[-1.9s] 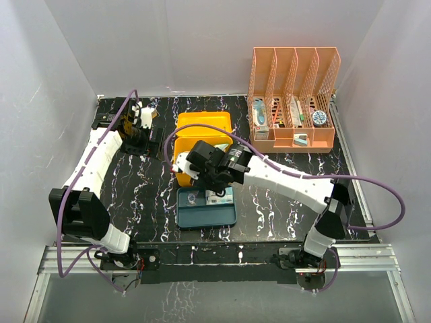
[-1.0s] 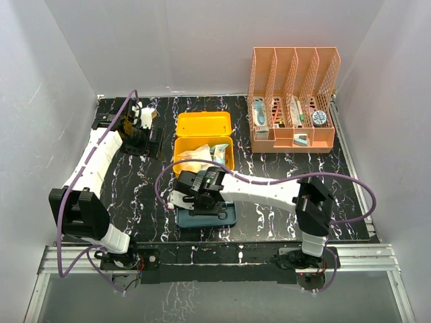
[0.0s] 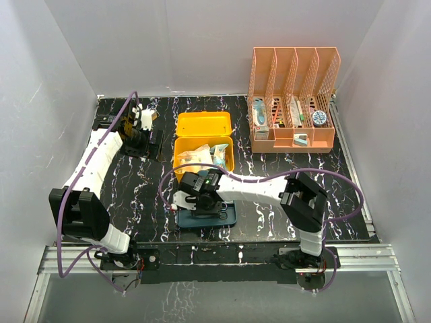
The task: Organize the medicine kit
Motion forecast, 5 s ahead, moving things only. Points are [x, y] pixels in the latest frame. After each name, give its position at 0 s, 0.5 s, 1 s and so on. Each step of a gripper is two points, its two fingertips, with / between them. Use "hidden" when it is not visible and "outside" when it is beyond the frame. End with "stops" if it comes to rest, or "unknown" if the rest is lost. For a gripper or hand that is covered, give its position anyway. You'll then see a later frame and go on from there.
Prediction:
robot's left gripper: [138, 156]/[161, 160] [138, 156]/[161, 160] [138, 157]/[160, 161] [137, 152]/[159, 159] [178, 155]/[191, 174] [191, 191]/[196, 214] [197, 188]/[201, 210] [201, 189]/[205, 210] [199, 195]/[202, 213] [201, 206]/[201, 206] [199, 207]/[200, 209]
robot's right gripper: [215, 214]/[215, 209] [216, 216]/[216, 211] [216, 217]/[215, 209] [210, 209]/[213, 185] [238, 134]/[265, 122] [240, 145]/[267, 134] [243, 149]/[270, 139] [248, 146]/[275, 138] [249, 147]/[276, 138] [251, 148]/[279, 140] [251, 150]/[279, 141]

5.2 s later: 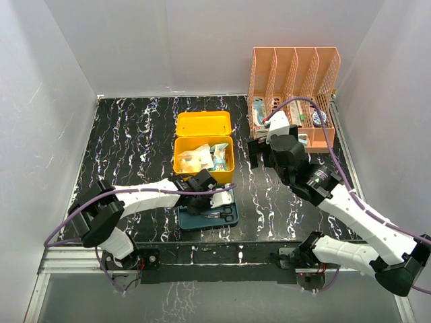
black-handled scissors: [215, 215] [214, 221] [208, 226] [199, 228] [194, 224] [194, 212] [197, 195] [202, 168] [208, 159] [213, 164] [210, 170]
teal divided tray: [207, 208] [206, 213] [200, 217] [190, 219] [185, 214] [186, 200] [187, 181] [193, 155] [200, 147] [204, 151] [202, 157]
robot's left gripper: [199, 207]/[200, 210] [200, 210]/[201, 211] [193, 218]/[193, 218] [183, 219]/[183, 220] [175, 217]/[175, 217] [178, 201]/[178, 202] [178, 178]/[178, 178] [185, 155]/[185, 155] [193, 148]/[193, 148] [198, 153]/[198, 154] [195, 160]/[195, 160]
robot's right gripper: [252, 149]/[280, 141] [253, 148]/[282, 141] [253, 151]/[281, 143] [237, 155]/[262, 145] [229, 156]/[253, 146] [231, 159]/[254, 149] [234, 159]/[259, 149] [242, 160]/[267, 151] [249, 160]/[275, 153] [251, 163]/[277, 155] [253, 164]/[279, 157]

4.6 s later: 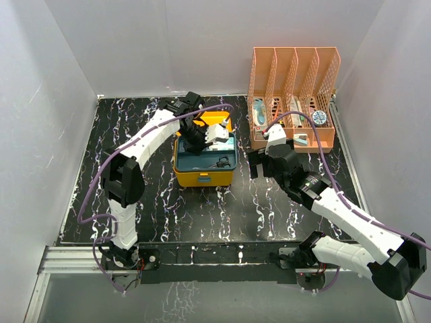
black-handled scissors: [213, 165] [209, 172] stops
robot's left gripper: [199, 155]/[199, 155] [194, 160]/[194, 161] [194, 161]/[194, 162] [193, 156]/[194, 169] [188, 117]/[195, 133] [156, 109]/[168, 119] [153, 114]/[165, 123] [150, 115]/[162, 124] [147, 114]/[158, 118] [161, 128]/[168, 124] [179, 134]/[186, 130]
robot's right gripper: [252, 162]/[277, 155] [253, 164]/[278, 157] [253, 164]/[279, 157] [253, 164]/[279, 157] [252, 166]/[277, 159] [233, 150]/[235, 149] [217, 152]/[218, 151] [210, 152]/[212, 151] [209, 137]/[232, 128] [222, 138]/[247, 130] [227, 139]/[253, 132]

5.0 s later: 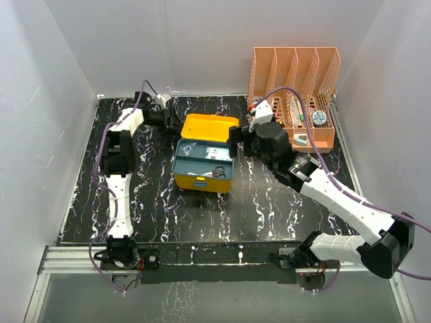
robot's left gripper: [180, 135]/[187, 131] [184, 137]/[188, 131] [179, 129]/[182, 123] [178, 118]/[181, 112] [186, 120]/[189, 115] [196, 125]/[196, 117] [198, 124]/[197, 117] [196, 110]/[197, 103] [194, 121]/[198, 116] [195, 115]/[199, 111] [194, 113]/[198, 111]
robot's right gripper: [227, 140]/[253, 133] [231, 148]/[256, 141] [233, 148]/[259, 141] [234, 149]/[260, 143] [235, 149]/[261, 143] [237, 153]/[263, 147] [238, 155]/[264, 149] [238, 154]/[264, 149] [239, 157]/[264, 151] [239, 157]/[265, 152] [250, 151]/[277, 149]

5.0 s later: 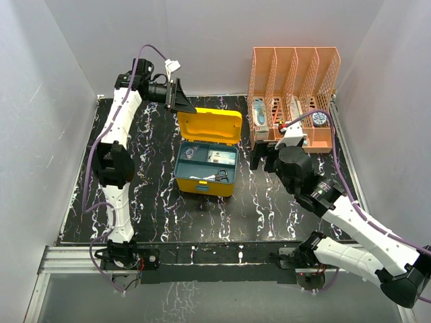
yellow medicine box: [207, 151] [206, 163] [205, 168] [203, 168] [191, 166] [177, 166] [172, 166] stops
robot's left gripper: [194, 113]/[198, 111] [195, 148]/[198, 147] [190, 158]/[194, 161] [190, 161]/[195, 165] [188, 165]/[193, 169] [186, 166]/[191, 169] [164, 128]/[173, 132] [160, 128]/[170, 129] [161, 124]/[171, 124] [162, 124]/[171, 124] [162, 128]/[172, 129]
robot's right gripper: [250, 151]/[277, 149] [251, 153]/[278, 152] [245, 163]/[270, 161] [236, 168]/[256, 166] [219, 166]/[237, 163] [203, 154]/[220, 150] [215, 144]/[234, 140] [189, 191]/[207, 183] [182, 198]/[200, 191] [180, 189]/[199, 185] [178, 185]/[197, 181]

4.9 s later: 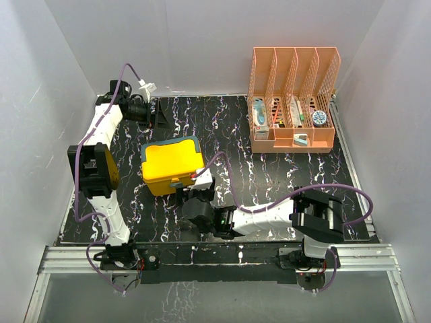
robot's left gripper: [162, 128]/[172, 128] [163, 132]/[172, 133] [163, 135]/[172, 136] [163, 137]/[172, 137] [164, 137]/[173, 138] [164, 139]/[172, 140] [158, 134]/[168, 137] [158, 134]/[168, 139] stops
robot's right gripper: [178, 186]/[198, 182] [176, 185]/[195, 180] [176, 180]/[196, 176] [174, 179]/[194, 175] [173, 179]/[194, 176] [178, 178]/[200, 176] [180, 183]/[195, 185] [175, 185]/[186, 188] [175, 184]/[182, 189] [174, 182]/[180, 187] [176, 182]/[179, 186]

